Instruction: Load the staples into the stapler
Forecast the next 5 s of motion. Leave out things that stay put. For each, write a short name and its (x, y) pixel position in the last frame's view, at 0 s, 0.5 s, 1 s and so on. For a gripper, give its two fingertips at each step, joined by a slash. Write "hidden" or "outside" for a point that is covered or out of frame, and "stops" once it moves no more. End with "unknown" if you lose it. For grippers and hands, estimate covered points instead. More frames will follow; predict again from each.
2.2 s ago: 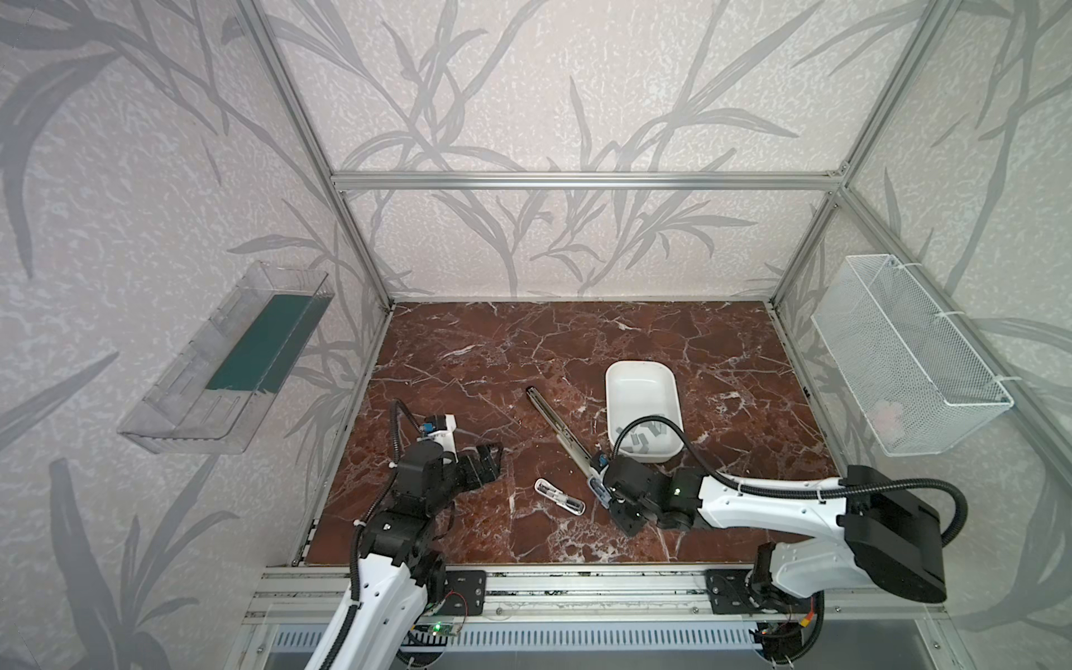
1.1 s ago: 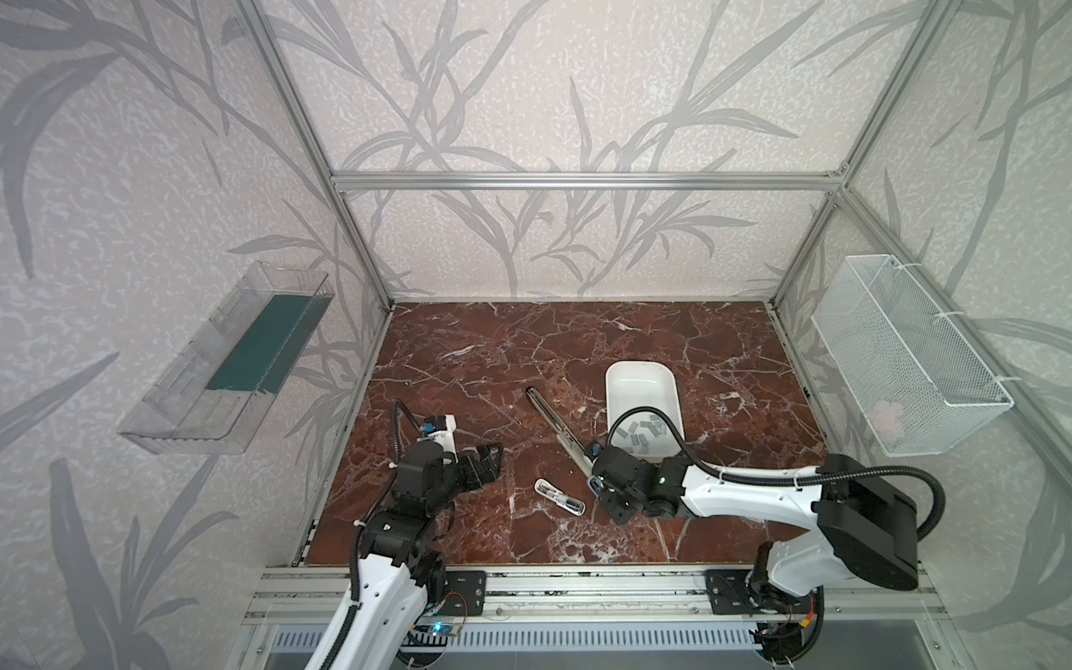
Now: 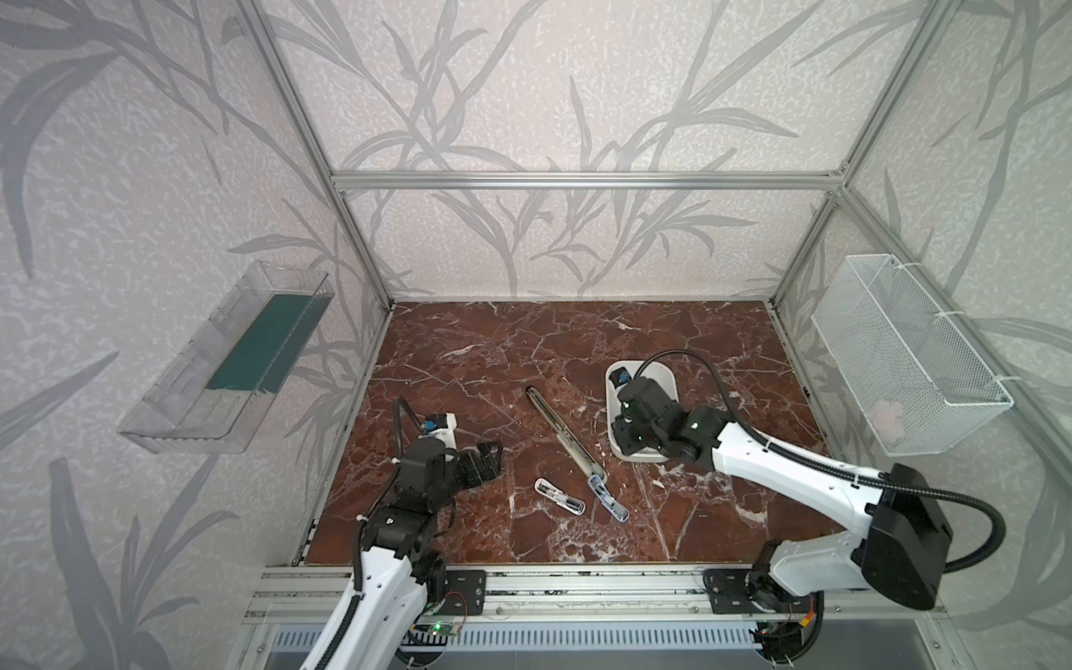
white plastic staple tray: (643, 410) (643, 410) (643, 410) (643, 410) (637, 404) (629, 399) (628, 399) (628, 399) (625, 395) stops
robot's right gripper: (616, 425)/(625, 421) (632, 396)/(641, 395) (641, 412)/(651, 411) (643, 420)/(660, 420) (631, 408)/(649, 410) (622, 402)/(639, 403) (610, 396)/(625, 395) (644, 410)/(653, 409) (639, 404)/(651, 403) (629, 395)/(641, 394) (629, 390)/(641, 389)

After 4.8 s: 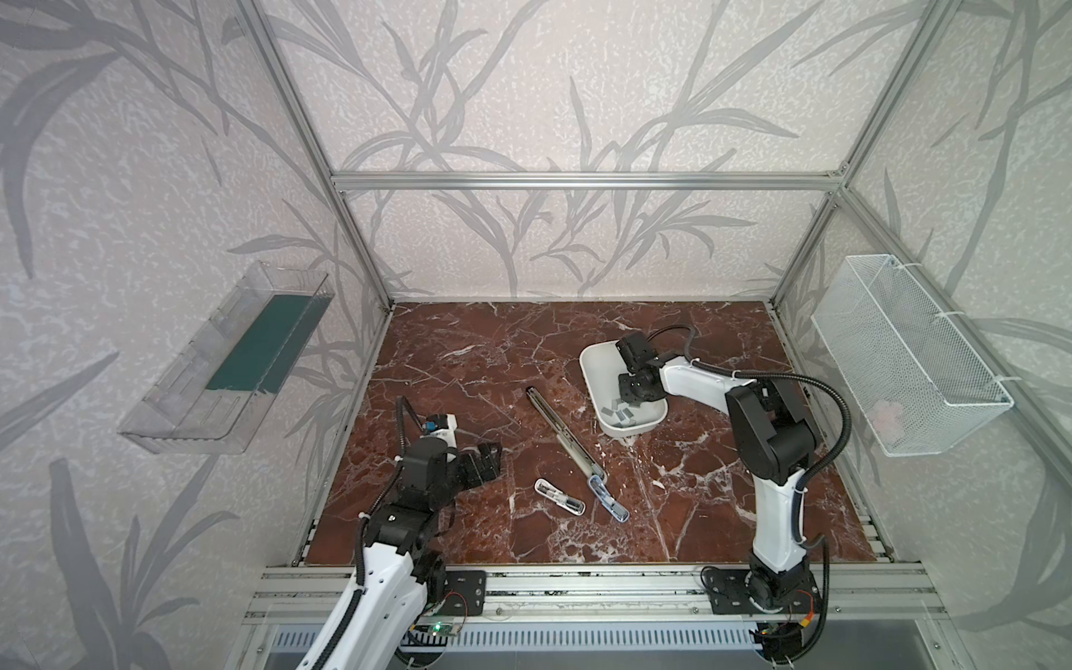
robot's right gripper: (631, 392)/(640, 391) (624, 382)/(637, 382) (626, 382)/(634, 381) (629, 383)/(634, 382) (630, 382)/(635, 381) (589, 457)/(593, 453) (566, 491)/(568, 486) (560, 501)/(563, 496) stops

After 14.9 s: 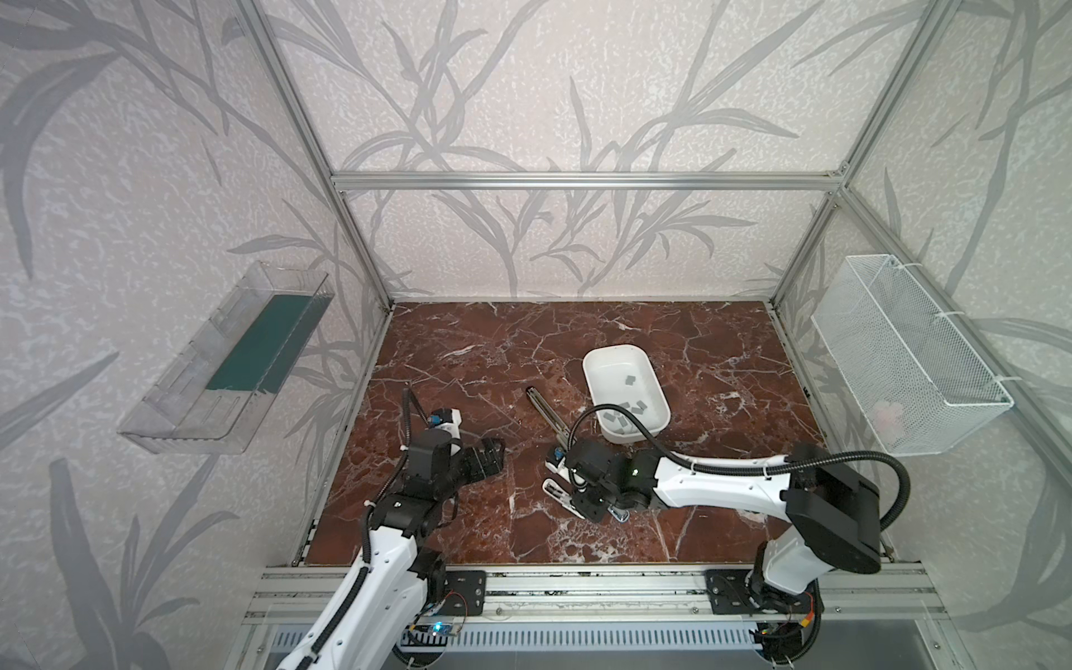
robot's left gripper: (467, 452)/(503, 442) (468, 452)/(503, 442) (467, 452)/(503, 441) (467, 451)/(503, 441) (467, 451)/(503, 441) (467, 451)/(503, 441) (467, 451)/(503, 441) (491, 453)/(524, 449) (510, 466)/(541, 464) (522, 482)/(552, 482) (545, 474)/(563, 473)
robot's right gripper: (574, 499)/(578, 492) (572, 512)/(578, 502) (571, 517)/(577, 510) (571, 514)/(576, 508) (570, 514)/(577, 507) (570, 514)/(575, 509) (570, 507)/(571, 505) (568, 508)/(578, 493) stops

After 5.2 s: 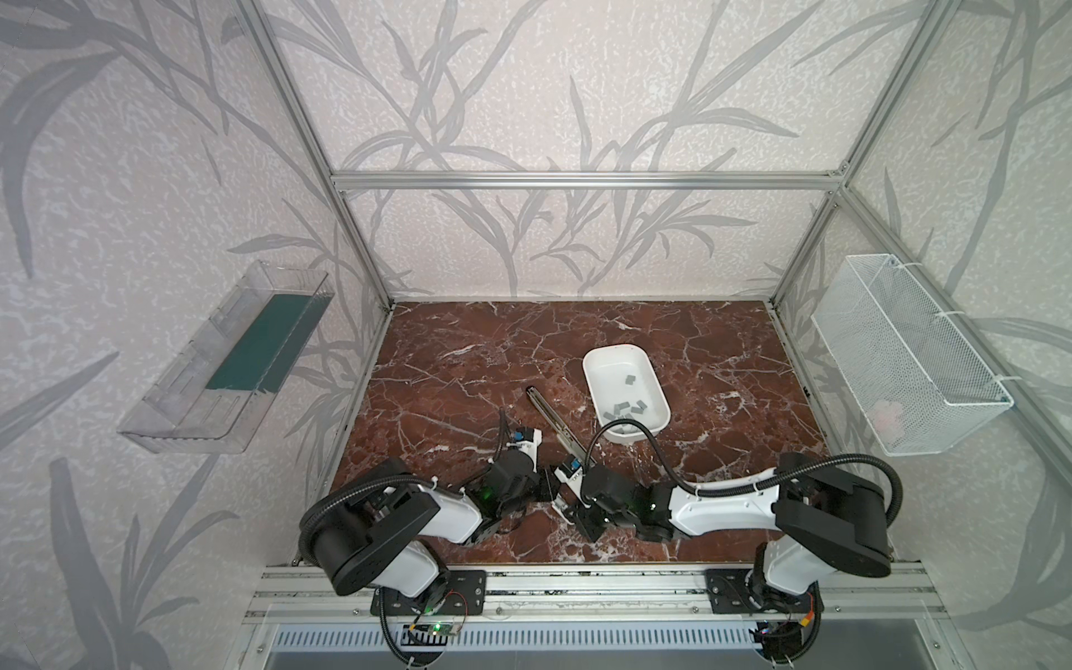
small white stapler: (561, 502) (551, 477) (511, 484) (513, 497) (523, 502) (535, 502) stops
robot's left gripper: (559, 472)/(566, 471) (548, 441)/(555, 441) (503, 443)/(510, 446) (515, 462)/(522, 463) (531, 464)/(537, 465) (536, 467)/(545, 469) (518, 453)/(548, 460) (495, 449)/(528, 451) (495, 453)/(529, 455) (497, 450)/(531, 451) (511, 442)/(541, 440)
robot's right gripper: (564, 516)/(569, 511) (566, 511)/(577, 499) (603, 506)/(615, 492) (582, 501)/(593, 489) (564, 504)/(575, 496) (571, 493)/(583, 488) (569, 480)/(583, 475) (564, 467)/(575, 465) (566, 463)/(568, 462) (565, 464)/(566, 464) (583, 424)/(584, 423)

